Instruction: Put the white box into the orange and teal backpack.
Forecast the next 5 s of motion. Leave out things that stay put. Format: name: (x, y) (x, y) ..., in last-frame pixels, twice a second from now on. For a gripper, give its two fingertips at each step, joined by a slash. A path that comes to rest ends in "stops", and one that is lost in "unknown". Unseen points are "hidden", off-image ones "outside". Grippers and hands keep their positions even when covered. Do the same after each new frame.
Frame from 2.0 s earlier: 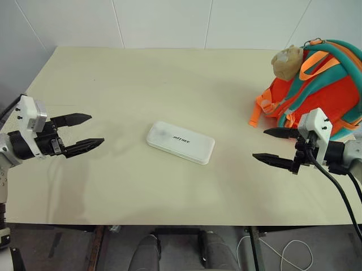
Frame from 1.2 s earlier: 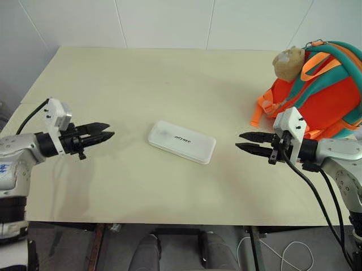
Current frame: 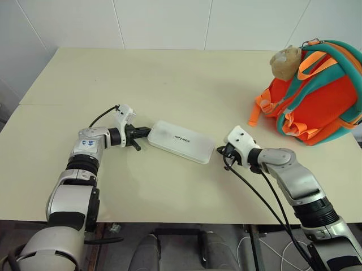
white box: (182, 142) (188, 154) (190, 158) (192, 162) (192, 163) (191, 164) (195, 167) stops
left gripper: (151, 129)/(152, 132) (157, 139)/(157, 142) (161, 135)/(161, 137) (164, 131)/(165, 133) (169, 132)/(169, 133) (167, 135)/(167, 137) (163, 148)/(162, 151) (163, 161)/(162, 163) (157, 152)/(157, 154) (146, 147)/(150, 151) (143, 152)/(149, 148)
right gripper: (217, 148)/(217, 150) (218, 155)/(218, 158) (228, 162)/(227, 164) (237, 168)/(237, 170) (226, 181)/(225, 183) (220, 182)/(219, 183) (229, 174)/(228, 176) (234, 167)/(234, 169) (235, 167)/(234, 168) (254, 156)/(250, 168) (258, 150)/(249, 171)

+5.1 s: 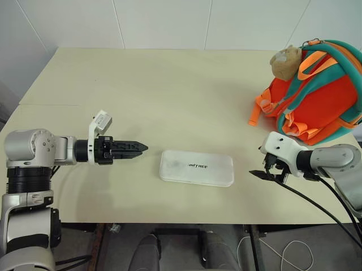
white box: (197, 168) (197, 168) (197, 168) (199, 168) (200, 168) (202, 166) (200, 167) (196, 150) (192, 124) stops
left gripper: (143, 153)/(149, 148) (154, 164)/(158, 154) (159, 169)/(166, 159) (167, 168)/(175, 159) (175, 166)/(183, 157) (181, 163)/(187, 158) (181, 165)/(185, 162) (174, 151)/(178, 147) (167, 128)/(171, 123) stops
right gripper: (259, 148)/(248, 172) (254, 150)/(244, 172) (253, 149)/(243, 172) (250, 148)/(240, 171) (246, 147)/(237, 170) (247, 147)/(238, 169) (255, 145)/(243, 166) (274, 126)/(258, 141) (294, 102)/(274, 109) (301, 101)/(279, 107) (312, 97)/(289, 101)

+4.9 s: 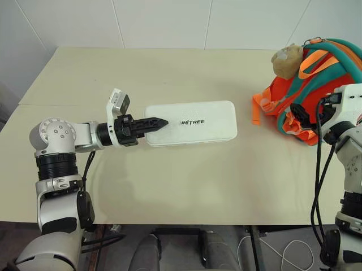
white box: (191, 123) (189, 121) (167, 109) (146, 90) (141, 85) (139, 84) (140, 89) (145, 90) (154, 95) (149, 82) (172, 97)
orange and teal backpack: (320, 91) (320, 91) (311, 89) (262, 98) (236, 111) (234, 119) (237, 120) (239, 121) stops
tan plush zipper charm: (287, 62) (288, 61) (278, 59) (219, 77) (189, 106) (192, 121) (198, 124) (203, 125) (207, 126) (206, 128) (199, 129)
left gripper: (165, 127)/(169, 123) (165, 125)/(168, 120) (146, 113)/(149, 109) (129, 96)/(131, 91) (123, 91)/(125, 86) (120, 89)/(122, 86) (118, 91)/(120, 92) (122, 90)/(123, 94) (132, 91)/(133, 98) (124, 78)/(125, 86) (150, 89)/(149, 98)
right gripper: (315, 99)/(291, 104) (300, 85)/(279, 88) (274, 70)/(269, 71) (225, 86)/(222, 88) (209, 122)/(207, 124) (217, 143)/(214, 146) (225, 147)/(222, 149) (230, 148)/(228, 150) (231, 146)/(229, 148) (230, 146)/(227, 148) (226, 147)/(224, 149)

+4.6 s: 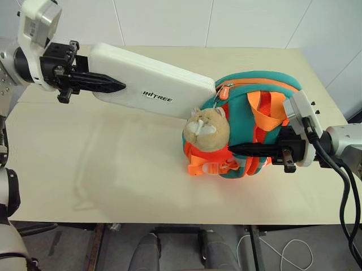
white box: (152, 82) (177, 100) (198, 115) hidden hidden hidden hidden hidden hidden hidden hidden
orange and teal backpack: (242, 122) (240, 123) (239, 124) (235, 123) (232, 123) (232, 122) (231, 121) (232, 121) (231, 126) stops
tan plush zipper charm: (206, 130) (197, 129) (190, 128) (190, 128) (189, 129) (193, 129) (193, 129) (188, 116) (160, 108) (154, 129) (158, 151)
left gripper: (126, 78)/(127, 86) (156, 91)/(155, 101) (180, 102)/(179, 114) (181, 102)/(185, 120) (182, 102)/(191, 126) (186, 109)/(196, 135) (196, 115)/(201, 141) (191, 106)/(189, 118) (162, 98)/(160, 108) (156, 121)/(155, 129) (161, 143)/(159, 151)
right gripper: (230, 146)/(227, 148) (226, 147)/(223, 150) (222, 148)/(220, 151) (221, 148)/(219, 150) (220, 148)/(218, 150) (220, 147)/(217, 149) (220, 146)/(218, 148) (223, 148)/(221, 150) (218, 155)/(216, 157) (220, 155)/(217, 158) (228, 155)/(226, 157)

